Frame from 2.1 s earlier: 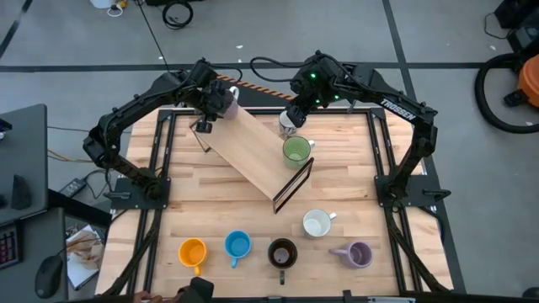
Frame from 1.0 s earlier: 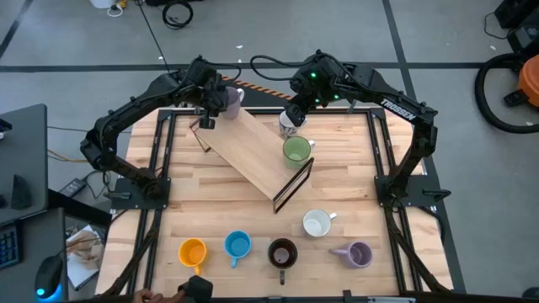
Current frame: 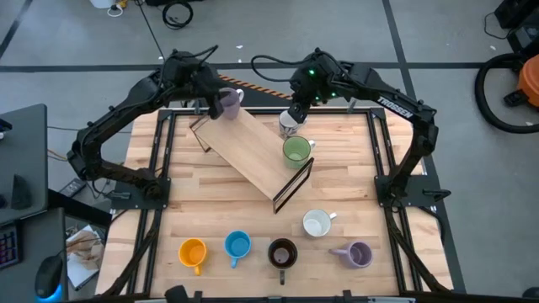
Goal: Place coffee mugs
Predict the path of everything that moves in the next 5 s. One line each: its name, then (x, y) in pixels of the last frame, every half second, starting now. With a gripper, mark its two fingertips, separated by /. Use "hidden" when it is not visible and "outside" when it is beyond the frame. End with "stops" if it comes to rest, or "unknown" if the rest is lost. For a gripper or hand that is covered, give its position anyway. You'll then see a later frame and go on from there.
white patterned mug: (290, 123) (290, 123) (290, 123) (290, 123) (290, 123) (290, 123) (289, 123) (289, 118) (287, 108) (279, 106) (272, 117)
robot's left gripper: (228, 86)/(231, 92) (236, 95)/(238, 102) (234, 98)/(237, 105) (233, 98)/(236, 105) (232, 100)/(235, 107) (232, 100)/(235, 107) (230, 104)/(233, 110) (230, 104)/(232, 111) (230, 103)/(233, 110) (233, 103)/(236, 110) (240, 110)/(242, 117)
robot's right gripper: (289, 101)/(292, 96) (299, 111)/(302, 106) (304, 117)/(305, 112) (303, 113)/(304, 109) (300, 121)/(301, 117) (300, 122)/(300, 118) (300, 123)/(300, 121) (300, 120)/(300, 117) (300, 112)/(301, 108) (291, 100)/(291, 97) (286, 120)/(286, 116)

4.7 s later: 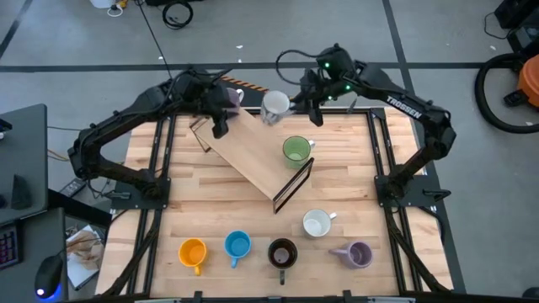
white patterned mug: (275, 108) (270, 124) (269, 128) (268, 130) (268, 130) (268, 130) (267, 130) (266, 129) (262, 124) (254, 117) (248, 116)
robot's left gripper: (237, 107)/(239, 114) (242, 113)/(243, 121) (248, 118)/(249, 126) (248, 118)/(249, 125) (260, 131)/(260, 138) (264, 131)/(264, 139) (265, 133)/(264, 141) (263, 135)/(262, 139) (263, 131)/(263, 132) (255, 123)/(255, 124) (252, 122)/(252, 123)
robot's right gripper: (289, 109)/(289, 105) (284, 123)/(283, 119) (281, 128)/(281, 125) (281, 129)/(280, 123) (283, 124)/(282, 117) (296, 115)/(296, 108) (305, 111)/(306, 104) stops

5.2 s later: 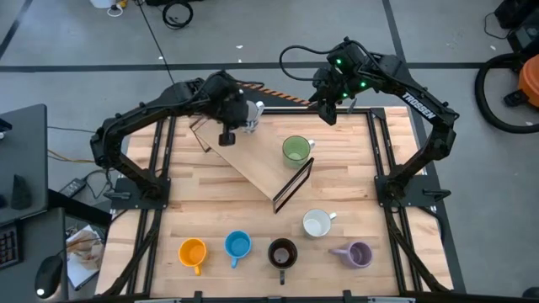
robot's left gripper: (247, 122)/(247, 123) (248, 119)/(248, 120) (251, 120)/(251, 121) (251, 120)/(252, 122) (251, 122)/(251, 124) (250, 120)/(251, 123) (249, 117)/(250, 123) (241, 108)/(243, 114) (240, 151)/(242, 157) (252, 176)/(254, 182) (237, 208)/(238, 214)
robot's right gripper: (307, 109)/(309, 102) (307, 109)/(308, 101) (305, 110)/(306, 103) (303, 110)/(305, 102) (302, 111)/(303, 103) (302, 111)/(303, 103) (302, 111)/(303, 103) (302, 111)/(303, 103) (312, 121)/(312, 114) (322, 137)/(321, 128) (321, 160)/(322, 152)

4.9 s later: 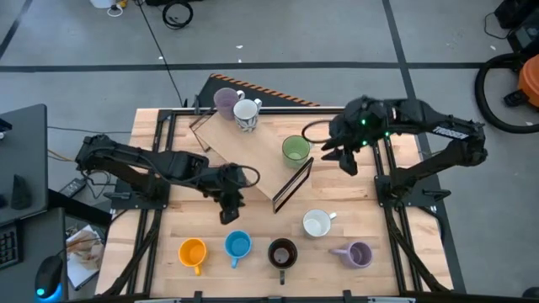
yellow mug: (193, 254) (193, 254) (193, 254) hidden hidden (193, 254) (195, 254) hidden (190, 221) (195, 195) (203, 150)
robot's left gripper: (244, 199)/(245, 206) (219, 219)/(218, 226) (217, 228)/(215, 236) (211, 235)/(215, 240) (198, 259)/(205, 260) (202, 252)/(209, 253) (205, 251)/(212, 251) (205, 249)/(208, 250) (200, 244)/(201, 245) (206, 200)/(206, 201) (204, 157)/(204, 158)
robot's right gripper: (322, 159)/(322, 151) (313, 161)/(316, 156) (308, 184)/(313, 180) (310, 182)/(313, 174) (318, 173)/(319, 164) (319, 171)/(320, 161) (319, 171)/(320, 162) (318, 171)/(319, 162) (318, 171)/(319, 161) (317, 168)/(319, 159) (314, 145)/(317, 137)

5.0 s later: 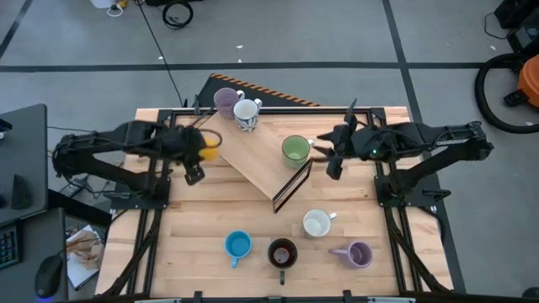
yellow mug: (203, 150) (205, 125) (208, 126) (206, 124) stops
robot's left gripper: (204, 157)/(204, 158) (210, 132)/(211, 133) (213, 132)/(213, 133) (211, 130)/(212, 131) (210, 130)/(211, 132) (209, 128)/(212, 133) (216, 111)/(219, 118) (230, 165)/(233, 173) (243, 227)/(249, 233) (248, 241)/(255, 246) (247, 242)/(253, 245)
robot's right gripper: (314, 145)/(317, 137) (310, 129)/(314, 121) (309, 131)/(313, 123) (309, 132)/(313, 125) (309, 132)/(313, 125) (309, 132)/(313, 125) (309, 133)/(312, 125) (309, 142)/(312, 134) (311, 155)/(313, 146) (312, 158)/(313, 149) (313, 159)/(314, 150)

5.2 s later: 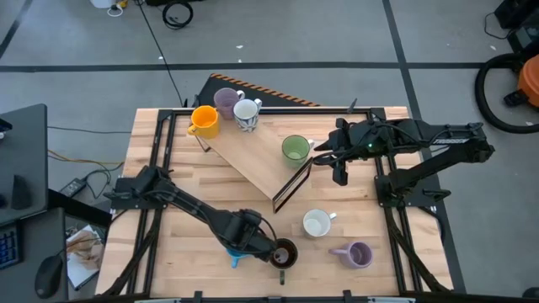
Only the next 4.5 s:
blue mug: (237, 247) (237, 246) (224, 215) (211, 169) (216, 147) (219, 142) stops
robot's left gripper: (247, 241)/(254, 244) (249, 244)/(253, 246) (241, 235)/(242, 236) (222, 175)/(223, 176) (227, 154)/(228, 155) (230, 150)/(231, 151) (230, 144)/(232, 145) (231, 143)/(232, 144) (228, 143)/(233, 147) (236, 124)/(241, 129)

